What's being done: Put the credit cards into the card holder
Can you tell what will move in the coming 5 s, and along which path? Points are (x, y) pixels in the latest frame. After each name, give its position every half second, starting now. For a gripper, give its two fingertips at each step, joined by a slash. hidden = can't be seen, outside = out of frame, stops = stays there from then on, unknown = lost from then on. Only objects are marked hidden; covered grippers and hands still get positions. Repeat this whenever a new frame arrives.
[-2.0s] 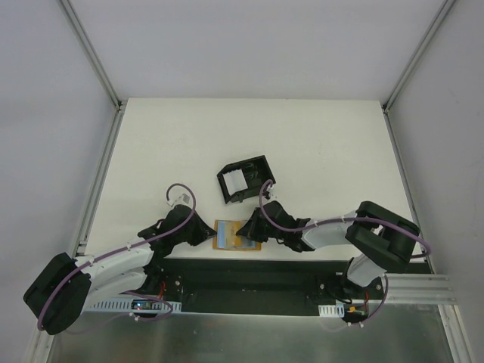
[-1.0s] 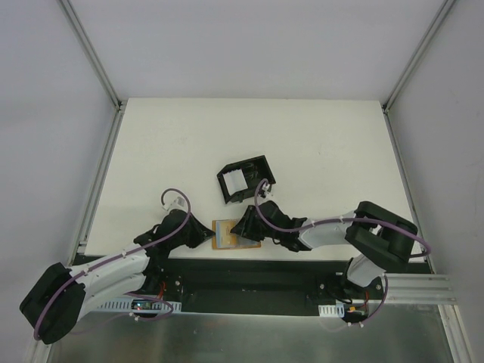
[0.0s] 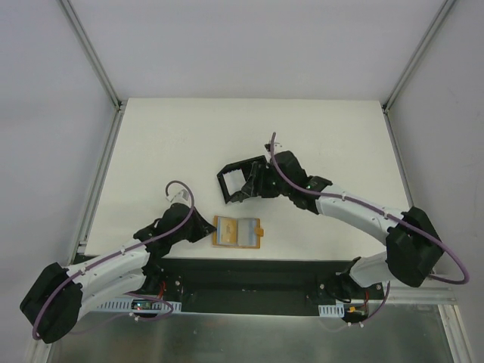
robot's left gripper: (215, 228)/(216, 228) (219, 221)/(219, 221) (228, 221)/(228, 221) (221, 228)/(221, 228) (215, 234)/(215, 234) stops
robot's right gripper: (243, 189)/(254, 189) (243, 212)/(247, 211) (242, 237)/(243, 237) (256, 228)/(258, 228) (250, 232)/(255, 232) (245, 231)/(250, 231) (235, 235)/(241, 235) (256, 235)/(262, 235) (268, 238)/(273, 238) (250, 228)/(256, 228) (245, 234)/(252, 234)

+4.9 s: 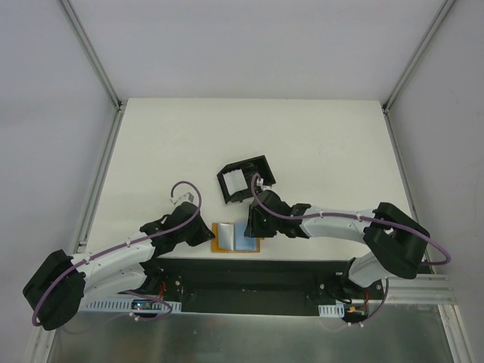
gold credit card: hidden hidden hidden hidden hidden hidden (244, 237) (228, 237) (233, 236) (237, 234) hidden
robot's left gripper: (214, 235)/(214, 235) (214, 235)/(214, 235) (215, 235)/(215, 235) (214, 235)/(215, 235) (214, 235)/(215, 235) (214, 235)/(215, 235) (214, 235)/(215, 235) (214, 235)/(214, 235) (220, 227)/(220, 227) (233, 232)/(233, 232) (226, 221)/(227, 221)
robot's right gripper: (245, 234)/(252, 234) (234, 233)/(241, 233) (224, 223)/(232, 223) (245, 231)/(255, 231) (245, 234)/(254, 234) (241, 232)/(248, 231) (227, 236)/(236, 234) (223, 233)/(233, 231) (245, 232)/(250, 232) (254, 232)/(257, 232) (246, 227)/(251, 227)

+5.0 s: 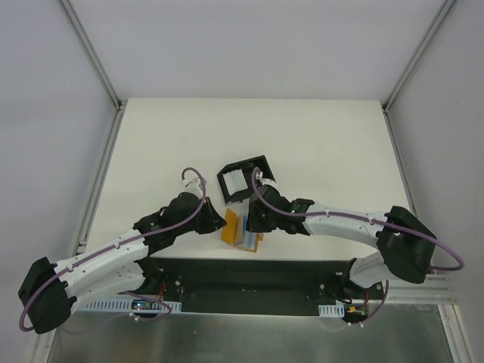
orange card holder: (241, 231) (235, 231) (235, 236) (234, 237) (234, 237) (234, 237) (233, 236) (231, 233) (232, 232) stops
robot's left gripper: (226, 222)/(226, 222) (219, 224)/(219, 224) (213, 234)/(213, 234) (212, 234)/(212, 234) (212, 235)/(212, 235) (211, 235)/(212, 235) (210, 237)/(210, 237) (209, 235)/(210, 235) (210, 233)/(210, 233) (212, 232)/(213, 232) (215, 231)/(216, 231)
robot's right gripper: (246, 227)/(251, 227) (249, 226)/(257, 226) (242, 231)/(251, 231) (243, 232)/(252, 233) (240, 234)/(249, 234) (227, 229)/(235, 228) (214, 234)/(223, 233) (219, 211)/(228, 210) (231, 170)/(244, 169) (235, 177)/(249, 176) (234, 177)/(247, 177)

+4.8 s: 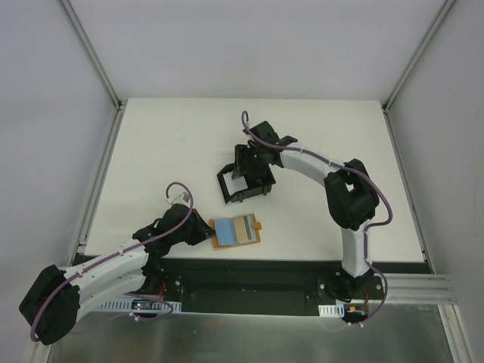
black card tray: (246, 179) (246, 179) (245, 179) (244, 180) (241, 180) (236, 181) stops
gold credit card: hidden hidden hidden hidden hidden (245, 177) (252, 184) (245, 214) (240, 229) stops
robot's right gripper: (234, 177)/(248, 177) (233, 178)/(247, 178) (233, 180)/(246, 180) (236, 180)/(245, 181) (240, 179)/(241, 179) (247, 169)/(247, 169) (252, 193)/(252, 193) (242, 227)/(242, 227) (240, 229)/(240, 229) stops

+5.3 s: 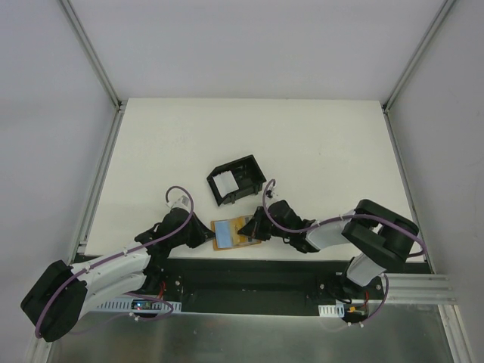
robot's right gripper: (238, 232)/(238, 232) (232, 234)/(234, 234) (233, 232)/(240, 233) (227, 235)/(235, 234) (230, 234)/(239, 233) (227, 233)/(235, 230) (229, 230)/(237, 228) (227, 225)/(235, 224) (227, 226)/(235, 225) (228, 232)/(236, 232) (225, 233)/(233, 233)

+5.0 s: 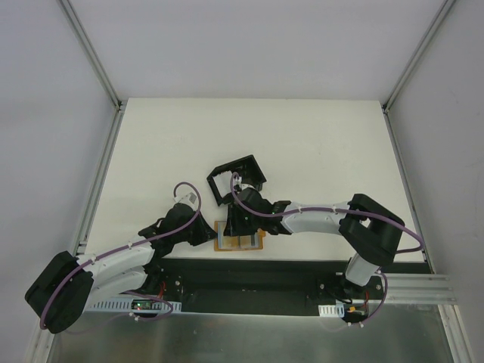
robot's left gripper: (218, 234)/(218, 234) (218, 234)/(218, 234) (218, 235)/(218, 235) (216, 234)/(216, 234) (215, 233)/(215, 233) (217, 227)/(217, 227) (228, 224)/(228, 224) (212, 233)/(213, 233) stops
robot's right gripper: (225, 233)/(233, 233) (230, 234)/(239, 233) (227, 236)/(235, 234) (228, 229)/(236, 228) (248, 234)/(254, 233) (255, 237)/(258, 236) (253, 235)/(257, 235) (246, 230)/(252, 230) (240, 233)/(247, 233) (230, 234)/(236, 234) (232, 230)/(240, 229)

